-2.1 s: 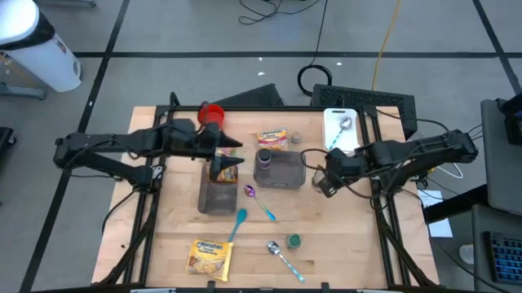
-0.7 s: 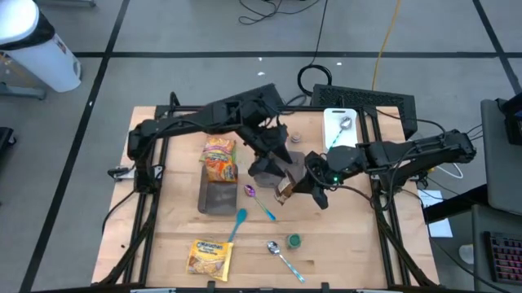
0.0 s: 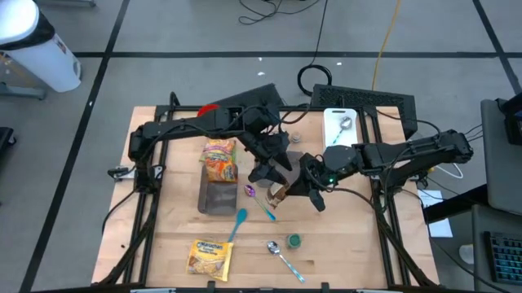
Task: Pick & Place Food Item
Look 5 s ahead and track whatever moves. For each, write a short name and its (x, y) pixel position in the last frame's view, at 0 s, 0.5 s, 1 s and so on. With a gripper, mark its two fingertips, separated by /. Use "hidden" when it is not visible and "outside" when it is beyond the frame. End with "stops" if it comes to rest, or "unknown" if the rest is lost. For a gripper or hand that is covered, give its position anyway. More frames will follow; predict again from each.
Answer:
brown snack packet: (277, 190) (277, 186) (275, 186) (275, 186) (275, 186) (276, 186) (267, 172) (259, 158) (260, 154) (263, 156) (266, 162)
robot's left gripper: (290, 171)/(284, 184) (288, 171)/(282, 183) (286, 174)/(284, 180) (285, 177)/(283, 180) (284, 181)/(284, 181) (285, 178)/(285, 178) (277, 155)/(277, 155) (259, 142)/(259, 142) (264, 146)/(264, 146) (265, 147)/(265, 147) (268, 152)/(268, 152)
robot's right gripper: (286, 193)/(286, 193) (284, 188)/(284, 188) (283, 189)/(283, 189) (283, 189)/(283, 189) (284, 189)/(284, 189) (284, 191)/(284, 188) (284, 181)/(284, 172) (286, 160)/(290, 152) (289, 158)/(294, 151) (304, 142)/(309, 137) (302, 146)/(307, 141)

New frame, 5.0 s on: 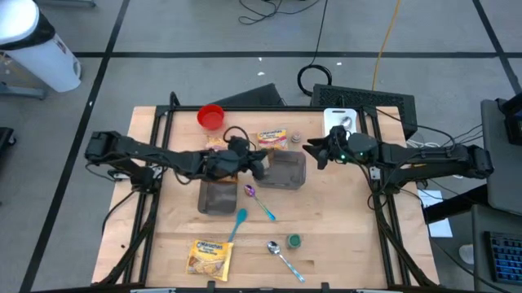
brown snack packet: (266, 162) (272, 172) (271, 174) (270, 174) (267, 177) stops
robot's left gripper: (268, 152)/(268, 152) (274, 164)/(274, 164) (272, 163)/(272, 163) (273, 165)/(273, 165) (268, 165)/(268, 165) (269, 167)/(269, 167) (269, 166)/(270, 167) (269, 167)/(270, 169) (269, 169)/(273, 173) (267, 165)/(271, 170) (262, 145)/(266, 150)

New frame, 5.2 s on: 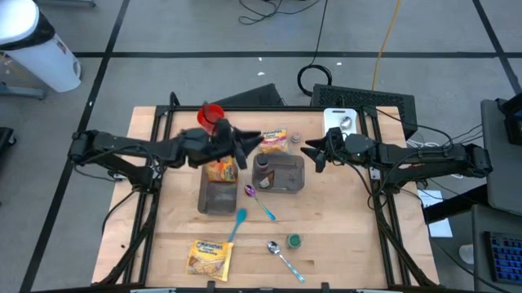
robot's left gripper: (262, 132)/(265, 137) (261, 116)/(262, 121) (262, 132)/(257, 139) (256, 173)/(254, 178) (251, 193)/(251, 199) (264, 228)/(265, 234) (263, 237)/(266, 243) (267, 244)/(270, 249) (268, 246)/(271, 251) (271, 245)/(274, 250) (268, 239)/(270, 244)
robot's right gripper: (300, 148)/(305, 143) (299, 142)/(304, 136) (300, 137)/(301, 132) (296, 164)/(294, 158) (290, 181)/(288, 172) (292, 182)/(291, 174) (302, 178)/(302, 171) (307, 178)/(307, 172) stops

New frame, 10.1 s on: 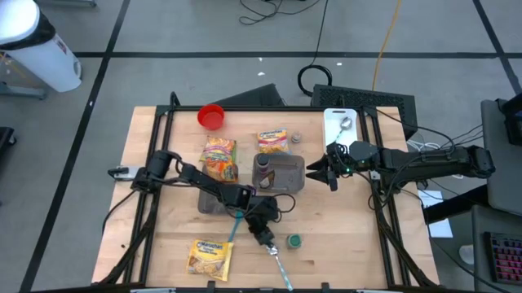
metal spoon with patterned blue handle: (279, 265) (271, 249) (257, 229) (254, 194) (266, 171) (276, 163) (277, 159) (278, 156) (285, 146) (301, 130) (311, 120)
robot's left gripper: (265, 243)/(265, 243) (257, 227)/(257, 227) (245, 208)/(245, 208) (233, 175)/(233, 175) (249, 150)/(249, 150) (261, 140)/(261, 140) (265, 138)/(265, 138) (268, 133)/(268, 134) (277, 119)/(279, 125) (261, 85)/(265, 92) (276, 125)/(277, 133)
robot's right gripper: (305, 175)/(306, 169) (305, 175)/(306, 169) (304, 172)/(304, 166) (293, 170)/(293, 163) (275, 165)/(277, 159) (273, 162)/(275, 156) (275, 156)/(275, 155) (275, 154)/(275, 154) (282, 144)/(282, 144) (300, 127)/(300, 127) (317, 109)/(317, 109)

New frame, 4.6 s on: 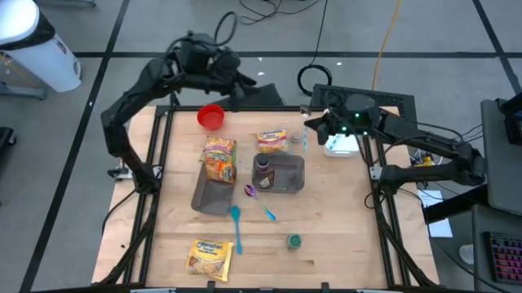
metal spoon with patterned blue handle: (305, 126) (313, 118) (319, 117) (333, 117) (342, 122) (344, 128) (342, 129) (341, 129) (340, 130) (337, 132) (334, 133)
robot's left gripper: (257, 84)/(260, 91) (279, 135)/(279, 143) (253, 136)/(253, 144) stops
robot's right gripper: (304, 123)/(304, 123) (317, 110)/(317, 110) (315, 121)/(315, 121) (336, 114)/(336, 114) (345, 119)/(345, 119) (345, 125)/(345, 125) (341, 128)/(341, 128) (339, 130)/(339, 130) (338, 132)/(338, 132) (338, 130)/(339, 131) (336, 127)/(339, 129)

